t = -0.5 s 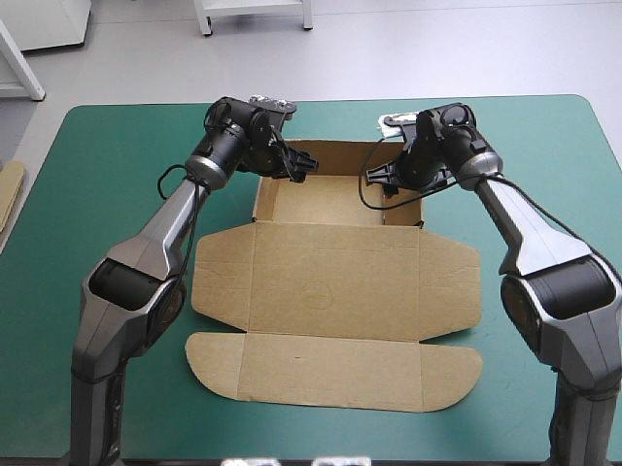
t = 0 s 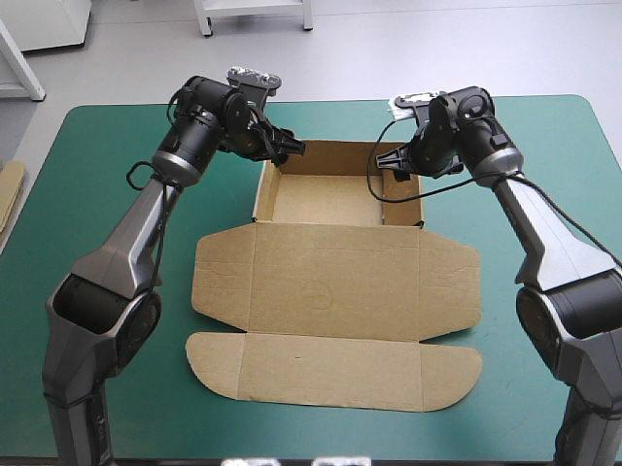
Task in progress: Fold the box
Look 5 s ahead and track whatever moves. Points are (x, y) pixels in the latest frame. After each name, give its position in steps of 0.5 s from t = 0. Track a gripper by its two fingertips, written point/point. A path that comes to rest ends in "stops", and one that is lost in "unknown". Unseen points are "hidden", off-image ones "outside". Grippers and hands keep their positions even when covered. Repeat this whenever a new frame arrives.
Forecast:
brown cardboard box: (335, 282) (335, 282) (335, 282) (335, 282) (335, 282) (338, 281) (452, 273) (535, 270) (552, 274) stops
left gripper: (259, 156)/(280, 164) (182, 216)/(212, 227) (104, 276)/(143, 291) (66, 317)/(110, 335) (93, 325)/(134, 347) (96, 326)/(137, 348) (100, 327)/(140, 349) (105, 329)/(143, 351) (104, 326)/(143, 347) (94, 310)/(135, 331) (88, 301)/(130, 321)
right gripper: (400, 180)/(433, 176) (409, 171)/(445, 167) (417, 163)/(456, 159) (415, 164)/(455, 160) (399, 181)/(436, 177) (412, 199)/(422, 197) (533, 191)/(543, 189) (612, 188)/(620, 187) (588, 200)/(600, 197) (514, 223)/(538, 213) (468, 237)/(501, 223)

